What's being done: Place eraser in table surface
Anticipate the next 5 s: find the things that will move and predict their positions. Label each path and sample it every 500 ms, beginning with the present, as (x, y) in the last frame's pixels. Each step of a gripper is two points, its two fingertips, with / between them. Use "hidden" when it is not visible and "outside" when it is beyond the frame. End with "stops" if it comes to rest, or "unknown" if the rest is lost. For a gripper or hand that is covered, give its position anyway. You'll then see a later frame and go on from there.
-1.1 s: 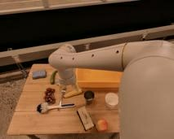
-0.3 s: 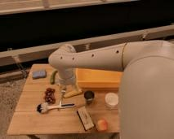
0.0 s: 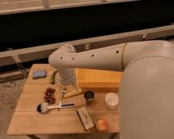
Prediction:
robot's right gripper: (61, 90)/(78, 89) (61, 90)/(78, 89) (61, 91)/(78, 89) (64, 101)/(80, 96) (72, 105)/(89, 99) (75, 109)/(92, 104) (74, 113)/(91, 107) (75, 115)/(90, 108) (76, 116)/(89, 110) (82, 114)/(84, 113) (81, 110)/(82, 109)

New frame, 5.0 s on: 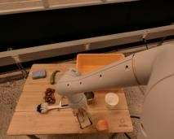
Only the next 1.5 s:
wooden board eraser: (83, 117) (74, 108) (72, 102) (74, 100)
robot's right gripper: (81, 110)/(82, 109) (71, 102)/(72, 102) (67, 99)/(76, 94) (63, 99)/(81, 90)

